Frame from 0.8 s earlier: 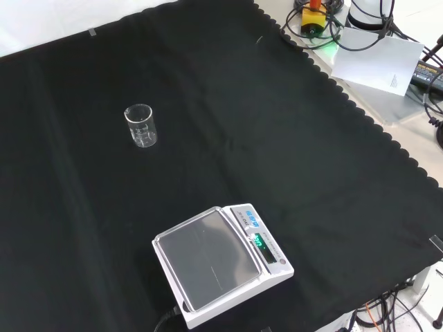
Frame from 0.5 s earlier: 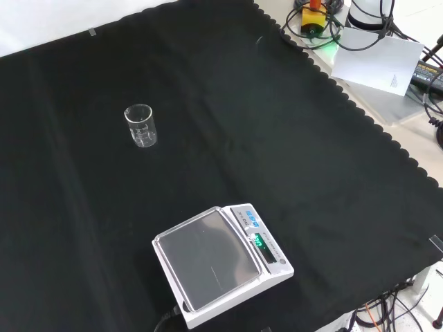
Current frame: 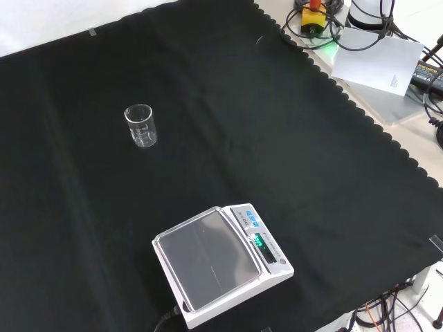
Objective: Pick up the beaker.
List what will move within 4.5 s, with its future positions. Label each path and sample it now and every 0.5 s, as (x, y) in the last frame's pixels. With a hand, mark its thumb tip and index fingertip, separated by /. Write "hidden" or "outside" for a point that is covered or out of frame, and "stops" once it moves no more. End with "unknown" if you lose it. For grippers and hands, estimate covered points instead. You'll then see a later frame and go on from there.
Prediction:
five-fingered robot hand: outside outside outside (195, 31)/(132, 8) (167, 72)/(104, 52) (139, 113)/(76, 96) (141, 124)/(78, 110) (150, 130)/(90, 119) (157, 136)/(106, 129) (162, 136)/(119, 132)

